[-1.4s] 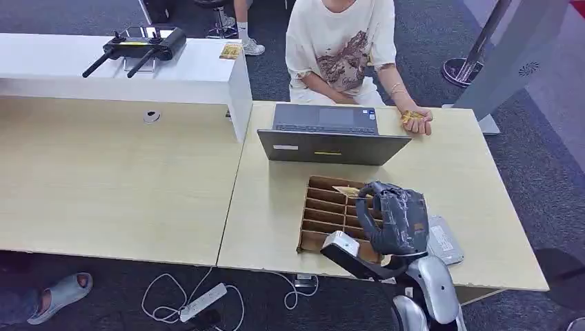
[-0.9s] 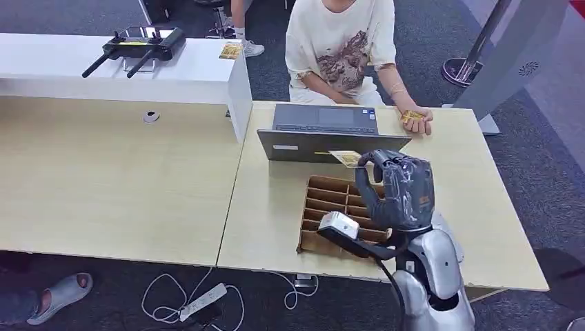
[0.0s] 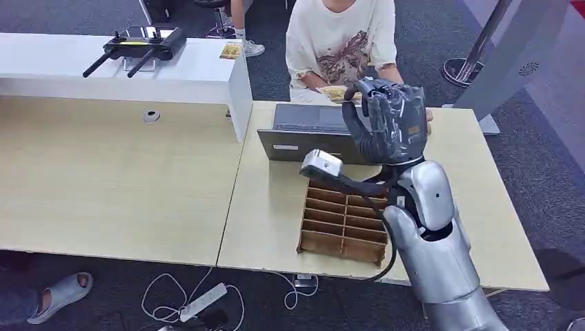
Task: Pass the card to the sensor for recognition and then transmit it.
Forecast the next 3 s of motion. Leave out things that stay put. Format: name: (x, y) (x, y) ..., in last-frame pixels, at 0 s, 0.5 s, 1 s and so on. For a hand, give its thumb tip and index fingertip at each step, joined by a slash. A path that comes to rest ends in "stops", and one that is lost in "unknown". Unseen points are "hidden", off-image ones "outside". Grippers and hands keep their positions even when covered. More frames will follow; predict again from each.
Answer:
yellow card: (336, 93) (327, 72) (328, 53) (339, 46) (348, 48) (357, 51) (362, 52)
robot hand: (347, 103)/(347, 96) (335, 77)/(335, 71) (334, 56)/(334, 50) (343, 50)/(342, 43) (355, 53)/(355, 46) (368, 56)/(369, 48) (376, 58)/(377, 49)
human hand on the left: (350, 99)/(356, 104) (343, 93)/(349, 100) (332, 86)/(334, 93) (319, 90)/(313, 98) (321, 90)/(318, 99) (322, 91)/(323, 100) (323, 91)/(326, 101)

